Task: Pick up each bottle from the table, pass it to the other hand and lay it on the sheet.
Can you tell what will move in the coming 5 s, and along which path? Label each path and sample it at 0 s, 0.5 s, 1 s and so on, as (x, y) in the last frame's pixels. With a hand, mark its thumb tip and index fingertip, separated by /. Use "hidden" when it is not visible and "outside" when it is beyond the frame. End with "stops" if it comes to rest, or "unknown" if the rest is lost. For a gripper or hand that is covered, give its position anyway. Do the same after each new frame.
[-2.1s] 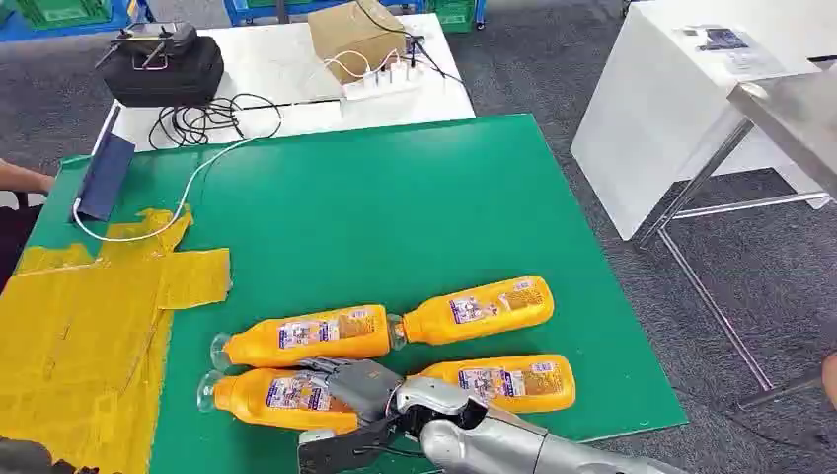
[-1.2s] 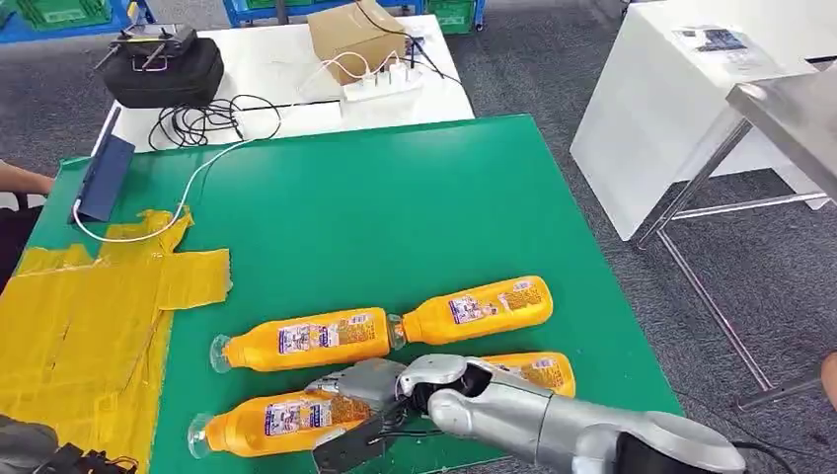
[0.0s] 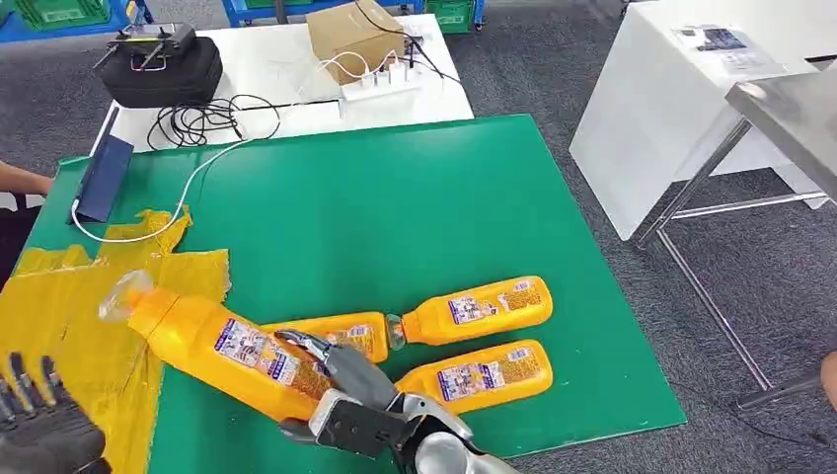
orange detergent bottle: (229, 354) (223, 355) (221, 361) (202, 376) (209, 382) (133, 326) (110, 288) (131, 314) (139, 300) (140, 299) (91, 314)
left robot hand: (102, 467)/(47, 359) (171, 414)/(173, 342) (208, 412)/(188, 335) (217, 403)/(211, 324) (222, 402)/(217, 333) (178, 335)/(108, 301) (157, 285)/(115, 227) (180, 322)/(166, 264) (186, 306)/(177, 254) (179, 278)/(184, 224) (132, 250)/(166, 191)
right robot hand: (281, 426)/(277, 334) (279, 427)/(270, 333) (275, 431)/(261, 338) (257, 443)/(236, 352) (259, 443)/(222, 346) (288, 363)/(290, 259) (311, 314)/(303, 212) (311, 304)/(288, 234) (339, 342)/(311, 271) (335, 371)/(305, 303) (327, 382)/(297, 322)
human hand: outside outside outside outside outside outside outside outside outside (26, 262)/(38, 273) (52, 301)/(79, 305)

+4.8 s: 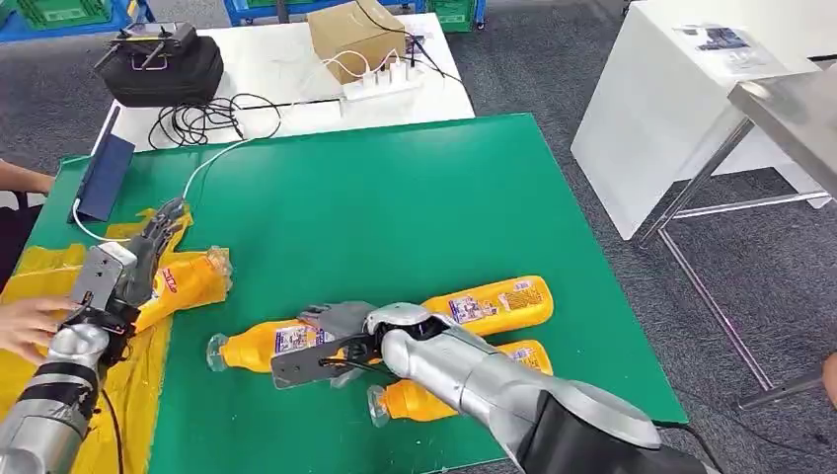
orange detergent bottle: (141, 299) (16, 336) (12, 291) (7, 245) (154, 175) (187, 118) (185, 107) stops
orange detergent bottle: (299, 343) (296, 357) (293, 300) (291, 243) (257, 259) (212, 286) (200, 292) (200, 292) (206, 293) (217, 289) (148, 329)
left robot hand: (157, 268)/(182, 203) (96, 223)/(141, 174) (102, 243)/(138, 188) (109, 264)/(134, 203) (191, 295)/(179, 230) (217, 305)/(197, 208) (218, 306)/(198, 204) (218, 305)/(205, 210) (225, 304)/(211, 222) (244, 304)/(211, 241) (198, 334)/(167, 278)
right robot hand: (332, 384)/(298, 317) (320, 380)/(296, 329) (316, 336)/(307, 277) (312, 293)/(319, 225) (281, 307)/(282, 237) (248, 340)/(236, 262) (239, 347)/(225, 268) (238, 346)/(225, 269) (239, 347)/(229, 270) (238, 346)/(241, 268) (309, 340)/(312, 253)
human hand: (52, 301)/(79, 305) outside outside outside (146, 113)/(178, 113) (155, 79)/(183, 78) (107, 64)/(129, 68) (56, 149)/(75, 160) (37, 193)/(55, 206) stops

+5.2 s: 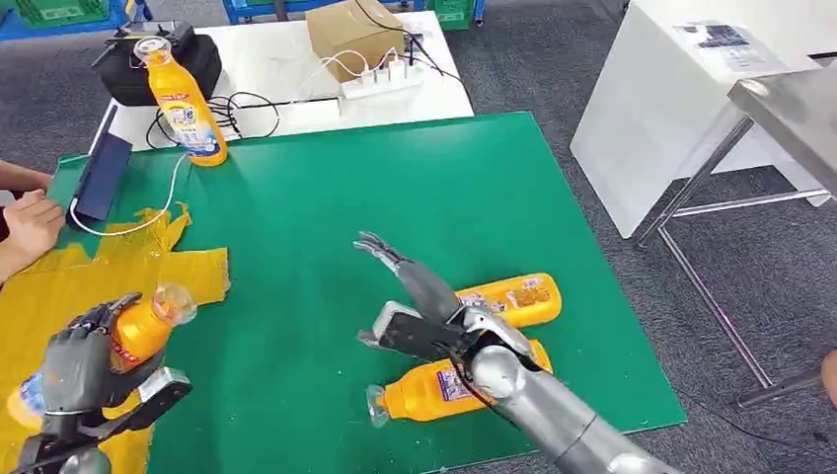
orange detergent bottle: (184, 107) (184, 108) (188, 111) (191, 111) (191, 110) (189, 109) (174, 118) (150, 136) (152, 129) (155, 121) (157, 115)
orange detergent bottle: (98, 357) (71, 399) (70, 389) (78, 363) (88, 357) (87, 353) (41, 362) (16, 374) (66, 291) (115, 209) (154, 143)
orange detergent bottle: (466, 380) (465, 379) (463, 377) (465, 377) (466, 379) (460, 376) (425, 357) (381, 340) (358, 319) (335, 298) (307, 286)
orange detergent bottle: (484, 308) (484, 308) (484, 308) (484, 308) (485, 308) (483, 303) (460, 281) (431, 269) (440, 279) (450, 288) (458, 296)
left robot hand: (160, 355)/(139, 296) (127, 399)/(124, 339) (127, 394)/(126, 332) (133, 386)/(131, 320) (158, 388)/(145, 317) (184, 385)/(163, 309) (212, 358)/(187, 279) (217, 327)/(190, 244) (215, 337)/(192, 247) (212, 348)/(193, 250) (212, 356)/(198, 253)
right robot hand: (358, 336)/(354, 244) (468, 350)/(453, 256) (505, 364)/(475, 267) (544, 379)/(496, 288) (536, 383)/(492, 315) (518, 387)/(482, 334) (463, 384)/(444, 321) (416, 371)/(406, 314) (391, 369)/(387, 301) (365, 367)/(368, 287) (338, 368)/(344, 280)
human hand: (42, 191)/(59, 204) (44, 193)/(61, 206) (51, 195)/(66, 207) (53, 203)/(69, 216) (42, 247)/(69, 260) (33, 283)/(68, 295) outside (18, 343)/(43, 358) (56, 266)/(80, 272) (94, 188)/(118, 185) (120, 135)/(142, 126)

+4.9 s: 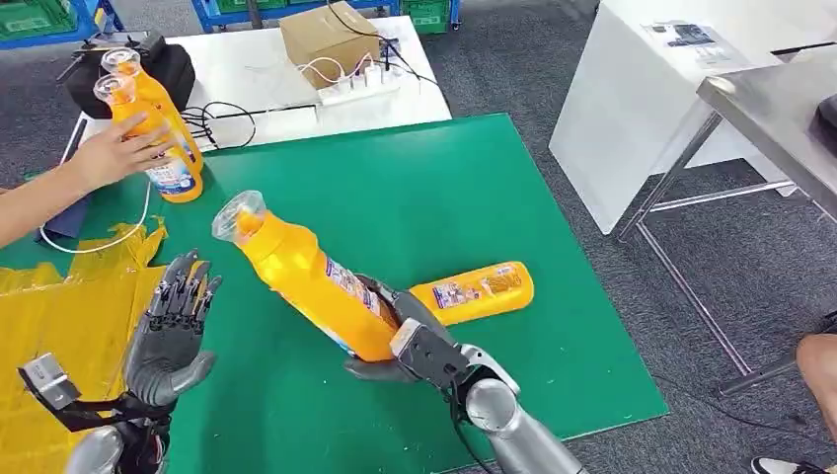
orange detergent bottle: (316, 282) (270, 302) (224, 323) (218, 330) (230, 339) (174, 334) (122, 346) (113, 338) (114, 324) (115, 310) (16, 344)
orange detergent bottle: (458, 296) (458, 296) (458, 296) (458, 296) (458, 296) (458, 296) (462, 297) (459, 296) (455, 295) (450, 293) (425, 280)
left robot hand: (211, 356)/(195, 253) (219, 356)/(211, 252) (228, 355)/(227, 252) (237, 355)/(226, 279) (260, 358)/(243, 289) (210, 352)/(188, 292) (163, 366)/(167, 305) (168, 360)/(177, 297) (185, 349)/(192, 283) (203, 338)/(207, 270) (209, 343)/(213, 271)
right robot hand: (345, 365)/(353, 276) (307, 378)/(309, 297) (269, 390)/(265, 317) (265, 389)/(260, 316) (279, 367)/(280, 284) (351, 329)/(343, 241) (475, 306)/(446, 227) (493, 306)/(468, 234) (482, 310)/(468, 245) (471, 314)/(468, 257) (442, 312)/(450, 260)
human hand: (124, 126)/(148, 115) (102, 173)/(121, 170) (79, 221)/(94, 225) (76, 228)/(90, 233) (76, 229)/(91, 234) (78, 229)/(92, 234) (87, 227)/(99, 232) (79, 244)/(94, 251) (67, 266)/(85, 275) (55, 288)/(76, 299) outside

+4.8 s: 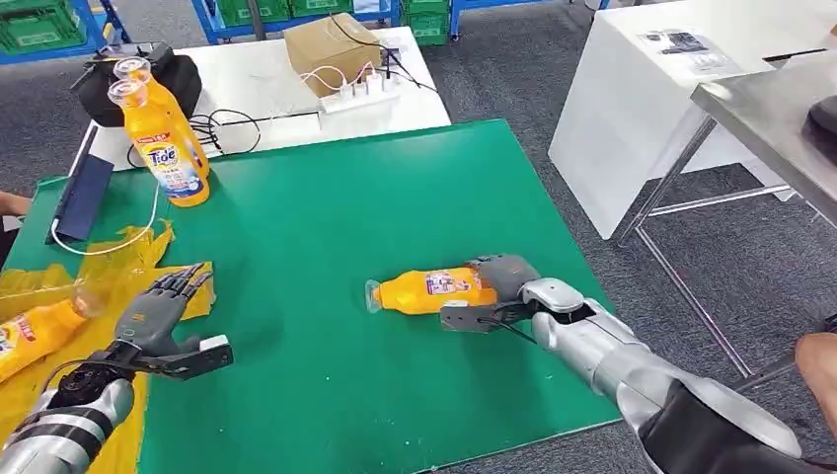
orange detergent bottle: (16, 344) hidden hidden (93, 182) (149, 165) stops
orange detergent bottle: (445, 289) (395, 266) (334, 253) (261, 284) (219, 327) (216, 328) (213, 330) (232, 339) (98, 368) (98, 390) (103, 408)
left robot hand: (203, 340)/(209, 272) (217, 348)/(219, 268) (228, 357)/(225, 262) (234, 364)/(228, 253) (237, 361)/(230, 254) (237, 360)/(226, 266) (238, 359)/(222, 279) (264, 360)/(249, 289) (141, 389)/(128, 323) (144, 407)/(146, 331) (156, 412)/(158, 324)
right robot hand: (463, 312)/(467, 263) (411, 312)/(424, 256) (354, 317)/(371, 252) (296, 349)/(307, 277) (267, 387)/(267, 313) (260, 393)/(264, 318) (254, 399)/(262, 322) (272, 380)/(267, 300) (374, 288)/(386, 182) (400, 270)/(387, 179) (423, 268)/(390, 186)
human hand: outside outside outside (62, 169)/(84, 175) (123, 177)/(148, 180) (111, 205)/(131, 207) (99, 233)/(115, 234) (99, 233)/(115, 236) (99, 233)/(116, 234) (95, 231)/(111, 232) (76, 252)/(90, 255)

